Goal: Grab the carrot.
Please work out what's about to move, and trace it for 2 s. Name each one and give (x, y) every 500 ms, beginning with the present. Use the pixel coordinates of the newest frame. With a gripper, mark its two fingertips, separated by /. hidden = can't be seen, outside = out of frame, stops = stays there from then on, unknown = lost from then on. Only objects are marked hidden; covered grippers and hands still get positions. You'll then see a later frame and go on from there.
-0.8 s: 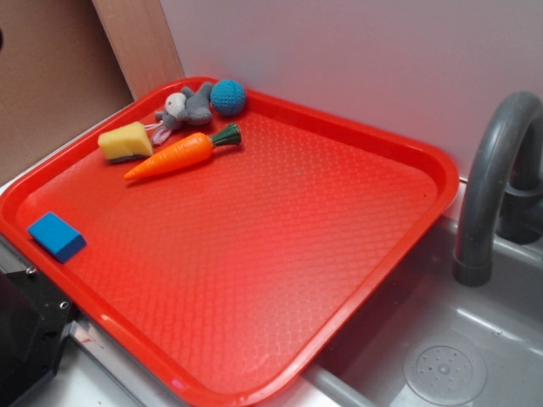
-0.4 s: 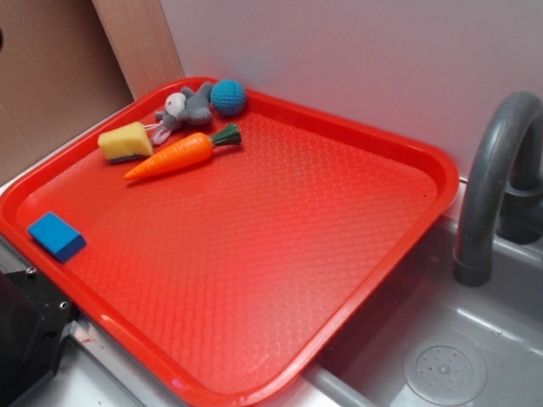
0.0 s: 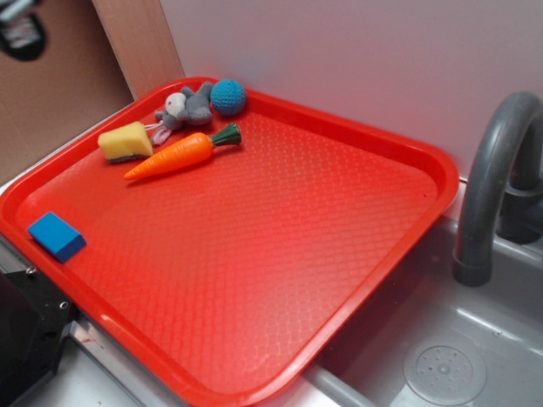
orange toy carrot: (184, 153) (184, 153) (184, 153) (171, 135) (159, 118)
robot's right gripper: (3, 36)/(35, 50) (113, 67)/(145, 92) (159, 129)/(178, 161) (174, 147)/(191, 171) (151, 118)/(170, 136)

